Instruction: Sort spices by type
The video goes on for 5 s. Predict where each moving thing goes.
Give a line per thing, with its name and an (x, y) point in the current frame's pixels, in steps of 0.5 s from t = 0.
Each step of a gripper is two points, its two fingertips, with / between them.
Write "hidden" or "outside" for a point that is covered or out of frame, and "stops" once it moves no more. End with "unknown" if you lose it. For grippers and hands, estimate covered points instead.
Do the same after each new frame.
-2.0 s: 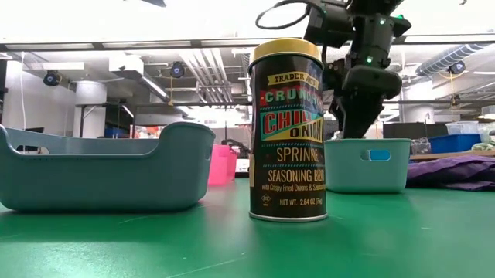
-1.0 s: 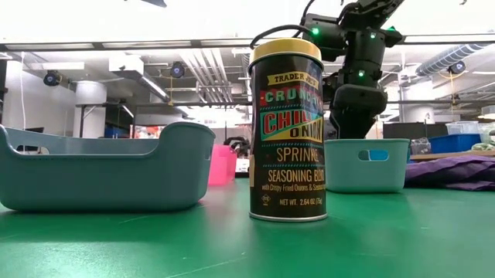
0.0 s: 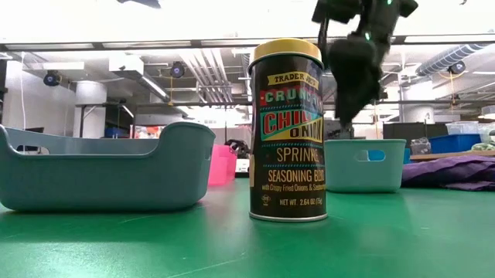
orange spice jar with black lid: hidden hidden hidden hidden hidden hidden hidden hidden hidden (3, 23) (69, 29)
robot's left gripper: (163, 9)/outside (138, 9)/outside outside outside outside outside outside outside outside outside (100, 16)/outside
robot's right gripper: (335, 116)/(342, 124) (270, 41)/(281, 54) (270, 45)/(283, 57) (270, 46)/(282, 58) (270, 45)/(283, 61) (270, 41)/(283, 59) (270, 39)/(283, 58) (270, 41)/(284, 59) (271, 42)/(283, 58) (274, 41)/(286, 56) (298, 33)/(308, 45)

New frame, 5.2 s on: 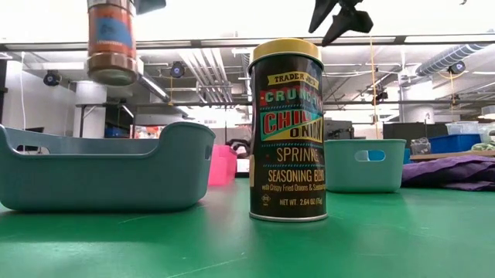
orange spice jar with black lid: (112, 32) (108, 57) (104, 63) (89, 85) (83, 99) (80, 111) (79, 125) (80, 133) (78, 137) stops
robot's left gripper: (123, 20)/outside (134, 43)/(104, 19) (121, 46)/(90, 25) (110, 63)/(74, 45) (107, 74)/(71, 58) (98, 83)/(57, 67) (105, 96)/(64, 83) (105, 103)/(60, 91) (110, 100)/(59, 86) (112, 79)/(60, 59) (121, 53)/(76, 37)
robot's right gripper: (311, 33)/(322, 45) (328, 18)/(338, 29) (326, 24)/(336, 34) (324, 26)/(335, 36) (324, 25)/(335, 35) (324, 25)/(335, 35) (323, 25)/(335, 35) (323, 23)/(335, 35) (322, 22)/(336, 35) (322, 21)/(337, 36) (318, 16)/(331, 30)

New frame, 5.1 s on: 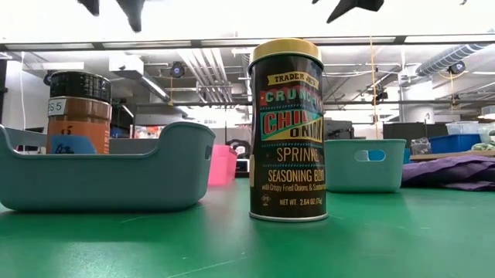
black seasoning can with yellow lid: (287, 130) (287, 130) (287, 130) (287, 130) (287, 130) (287, 130) (287, 130) (280, 124) (263, 107) (245, 90) (228, 80)
robot's left gripper: (132, 36)/(94, 22) outside outside outside outside outside outside outside outside outside outside
robot's right gripper: (313, 6)/(325, 22) outside outside outside (306, 4)/(288, 63) (295, 40)/(280, 85) (289, 74)/(277, 106) (292, 75)/(282, 100) (249, 39)/(252, 57) (237, 62)/(243, 71) (230, 65)/(237, 72)

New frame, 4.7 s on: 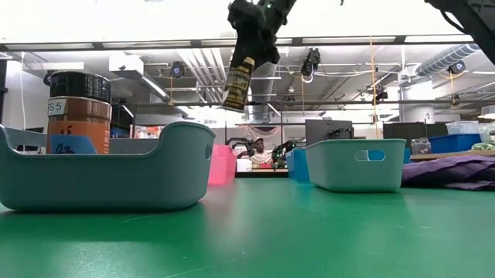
black seasoning can with yellow lid: (238, 83) (222, 77) (212, 92) (222, 117) (220, 145) (220, 149) (220, 153) stops
robot's left gripper: outside outside outside outside outside outside outside outside outside (126, 34)/(115, 11) (103, 107)/(80, 91)
robot's right gripper: (235, 66)/(241, 74) (221, 61)/(228, 68) (211, 75)/(219, 82) (219, 100)/(227, 107) (214, 131)/(222, 135) (215, 134)/(222, 138) (216, 140)/(223, 143) (213, 140)/(223, 144) (223, 100)/(235, 108) (263, 5)/(275, 22) outside

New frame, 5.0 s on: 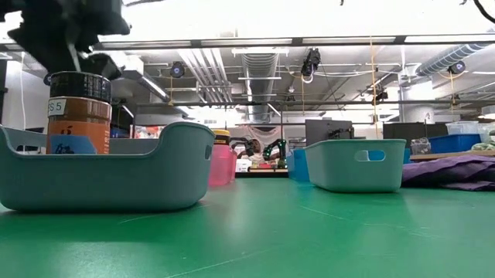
small clear glass spice jar: hidden hidden hidden hidden (111, 116) hidden hidden hidden (292, 170) (368, 177) (371, 177)
robot's left gripper: (103, 107)/(80, 91) (103, 141)/(81, 136) (109, 157)/(92, 154) (109, 159)/(96, 157) (112, 138)/(104, 135) outside outside outside outside outside outside
robot's right gripper: outside outside/(301, 9) outside/(299, 13) outside/(297, 12) outside/(297, 10) outside outside outside outside/(256, 4) (358, 25)/(354, 54) (393, 83)/(388, 95)

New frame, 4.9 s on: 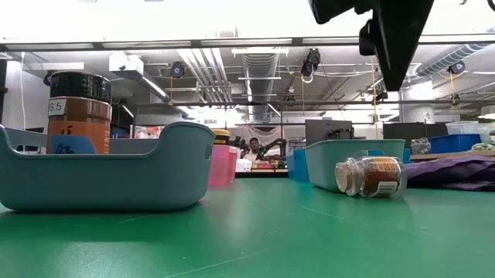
small clear glass spice jar: (371, 177) (372, 177) (370, 177) (368, 177) (365, 176) (363, 176) (363, 176) (363, 176) (365, 177) (352, 128) (322, 46)
robot's right gripper: (398, 72)/(394, 89) (379, 117)/(379, 117) (369, 150)/(369, 150) (365, 146)/(365, 146) (370, 149)/(370, 149) (367, 155)/(360, 151) (370, 147)/(362, 144) (376, 157)/(366, 153) (371, 178)/(361, 174) (372, 180)/(362, 179) (304, 13)/(308, 30)

